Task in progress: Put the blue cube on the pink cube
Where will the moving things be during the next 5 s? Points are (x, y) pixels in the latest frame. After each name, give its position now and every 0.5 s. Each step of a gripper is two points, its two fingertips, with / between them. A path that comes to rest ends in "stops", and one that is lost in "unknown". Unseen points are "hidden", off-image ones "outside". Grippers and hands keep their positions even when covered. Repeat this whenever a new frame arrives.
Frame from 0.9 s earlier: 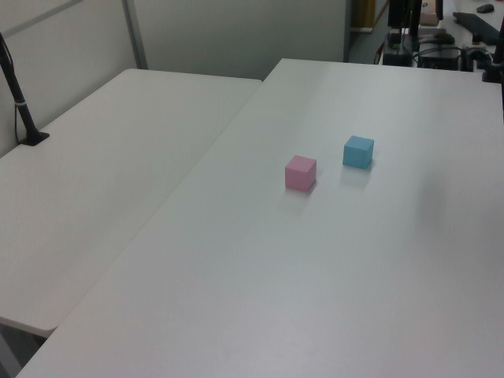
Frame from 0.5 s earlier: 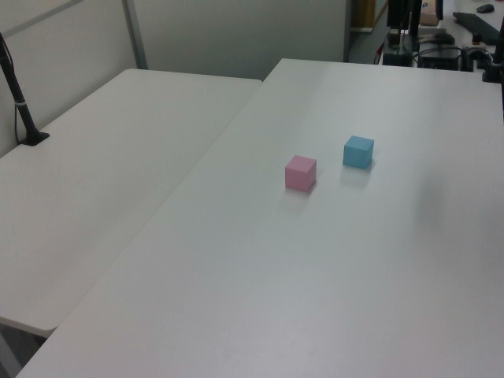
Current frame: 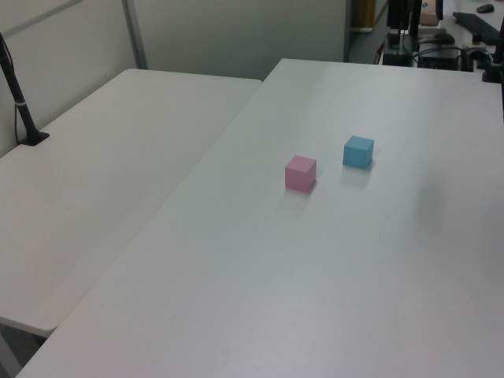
blue cube: (358, 152) (358, 152) (358, 152) (358, 152) (358, 152) (358, 153) (348, 145) (328, 134) (306, 148) (299, 151) (300, 150)
gripper: (403, 30)/(395, 44) (403, 33)/(397, 47) (396, 62)/(393, 78) (377, 113)/(368, 130) (365, 127)/(355, 145) (366, 136)/(355, 153) (353, 141)/(346, 151) (335, 119)/(327, 128) (312, 137)/(303, 146) (305, 138)/(296, 148) (307, 128)/(291, 144)

